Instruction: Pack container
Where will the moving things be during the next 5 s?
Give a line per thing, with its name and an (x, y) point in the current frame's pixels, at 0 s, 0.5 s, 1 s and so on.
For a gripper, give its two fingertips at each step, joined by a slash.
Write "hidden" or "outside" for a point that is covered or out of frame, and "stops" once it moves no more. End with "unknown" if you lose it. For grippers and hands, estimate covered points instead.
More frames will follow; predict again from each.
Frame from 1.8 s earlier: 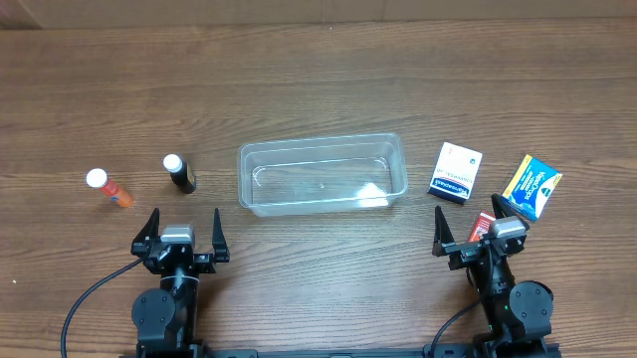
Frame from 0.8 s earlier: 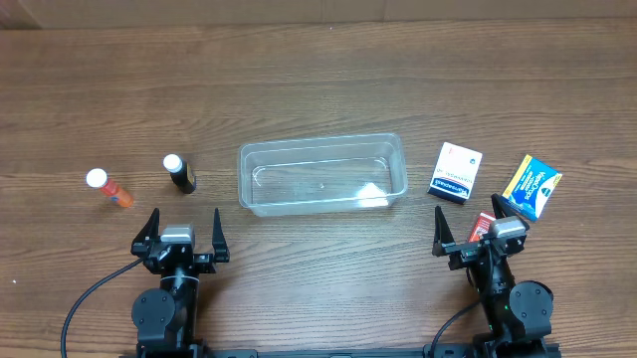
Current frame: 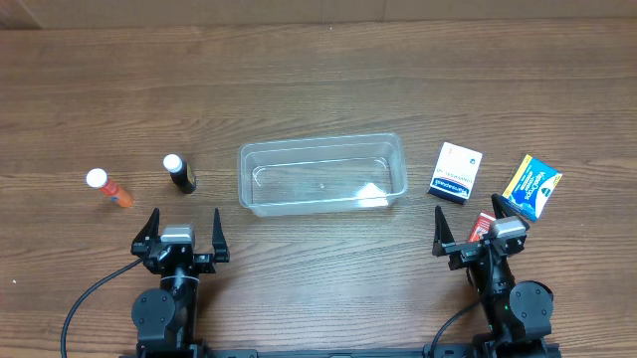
dark bottle with white cap: (180, 174) hidden hidden (180, 174) (180, 174) (194, 160) (212, 142) (247, 155) (256, 167) (256, 172) (256, 172)
robot's left gripper: (159, 211)/(217, 211) (160, 208)/(218, 208) (144, 171)/(206, 165) (143, 165)/(201, 155) (163, 175)/(199, 167) (166, 167)/(183, 164) (173, 163)/(185, 160) (234, 144)/(246, 143) (254, 159)/(265, 157) (242, 165)/(277, 159) (213, 126)/(268, 115)
robot's right gripper: (436, 211)/(491, 198) (440, 206)/(494, 196) (437, 162)/(493, 160) (435, 164)/(490, 165) stops

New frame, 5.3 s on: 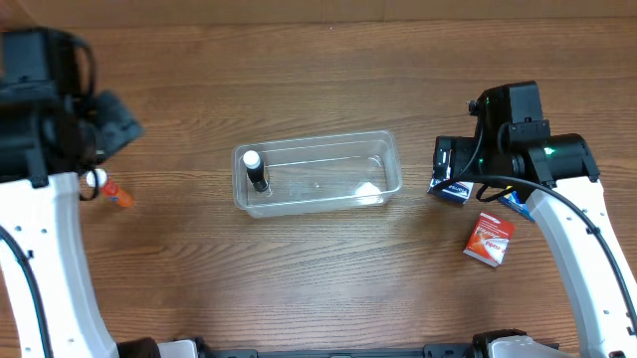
orange tube with white cap: (110, 189) (110, 189) (110, 189) (137, 179) (237, 176) (251, 185) stops
robot's left gripper: (51, 169)/(114, 125) (62, 207)/(107, 167) (96, 194)/(110, 183) (127, 184)/(136, 178) (224, 185)/(236, 182) (246, 182)/(256, 180) (243, 187)/(265, 182) (231, 187)/(270, 179) (165, 141)/(227, 122) (93, 148)/(152, 116) (99, 148)/(157, 116)
robot's right gripper: (435, 165)/(490, 166) (435, 166)/(490, 166) (435, 166)/(490, 166) (435, 166)/(490, 166) (435, 166)/(490, 166) (435, 166)/(490, 166) (435, 166)/(490, 166) (435, 166)/(490, 166) (464, 107)/(528, 116) (448, 142)/(499, 154) (437, 166)/(485, 176)

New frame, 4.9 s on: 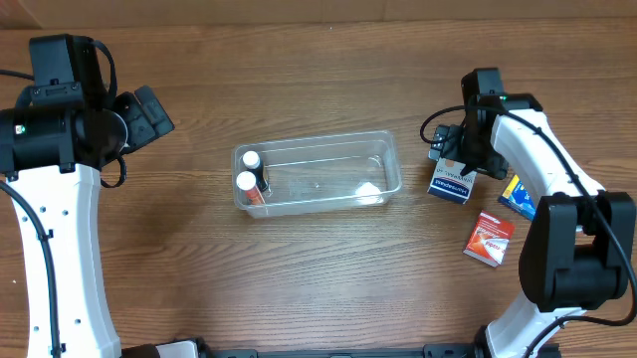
white and navy bandage box: (455, 173) (455, 173) (454, 160) (452, 148) (421, 153) (382, 162) (365, 168) (362, 170) (359, 173) stops
robot's right gripper: (438, 160)/(486, 171) (435, 172)/(482, 183) (440, 180)/(473, 187) (441, 166)/(476, 173) (366, 166)/(404, 156) (352, 179)/(386, 169) (349, 176)/(386, 166) (356, 173)/(394, 164) (349, 170)/(395, 159) (385, 146)/(438, 145) (544, 156)/(592, 189)

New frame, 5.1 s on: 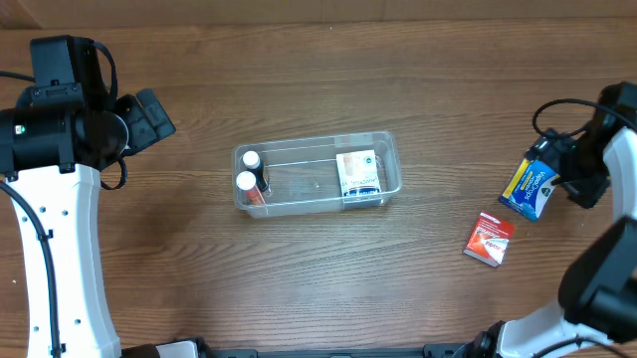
blue and yellow VapoDrops box: (532, 187) (532, 187) (528, 173) (522, 146) (354, 140) (317, 165) (319, 175) stops
robot's right gripper: (535, 162)/(582, 194) (512, 178)/(555, 206) (513, 186)/(545, 206) (506, 152)/(540, 170) (334, 154)/(370, 147) (302, 179)/(335, 176) (297, 185)/(342, 181) (363, 136)/(415, 143) (485, 186)/(536, 218) (473, 219)/(519, 245) (465, 229)/(511, 255)

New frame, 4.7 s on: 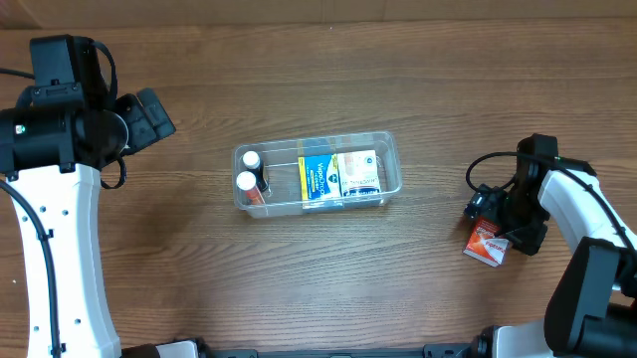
red medicine box: (489, 239) (487, 239) (444, 206) (390, 166) (367, 157) (364, 167) stops
robot's left gripper: (100, 148)/(159, 119) (100, 148)/(159, 119) (100, 148)/(159, 119) (100, 149)/(159, 119) (100, 149)/(159, 119) (100, 149)/(161, 121) (154, 103)/(219, 103) (145, 150)/(212, 149) (131, 228)/(198, 219) stops
robot's right gripper: (470, 223)/(516, 248) (468, 231)/(506, 252) (471, 227)/(502, 243) (376, 142)/(411, 139) (348, 170)/(380, 166) (347, 162)/(393, 155) (419, 94)/(472, 100) (455, 121)/(516, 131) (451, 197)/(506, 209) (447, 198)/(501, 211) (447, 214)/(501, 217)

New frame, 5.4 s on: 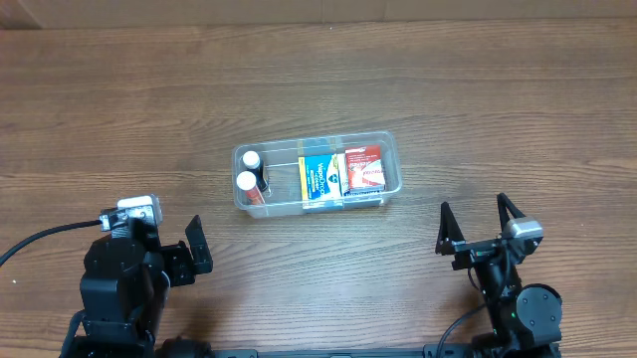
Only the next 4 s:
robot's left gripper: (131, 229)/(198, 219) (131, 229)/(198, 219) (132, 229)/(198, 219) (128, 246)/(195, 236) (155, 226)/(212, 219) (178, 209)/(233, 214) stops
robot's right gripper: (442, 207)/(498, 198) (431, 214)/(485, 201) stops

